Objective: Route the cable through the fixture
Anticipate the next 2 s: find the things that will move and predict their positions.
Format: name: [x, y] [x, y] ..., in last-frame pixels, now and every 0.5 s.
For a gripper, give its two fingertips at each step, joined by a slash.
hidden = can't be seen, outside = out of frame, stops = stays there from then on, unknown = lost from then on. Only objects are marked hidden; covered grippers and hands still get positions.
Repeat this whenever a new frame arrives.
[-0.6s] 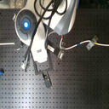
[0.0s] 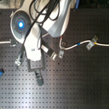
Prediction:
robot's right gripper: [39, 40]/[38, 39] [36, 42]/[36, 41] [32, 41]/[32, 40] [31, 40]/[31, 39] [30, 39]/[31, 38]

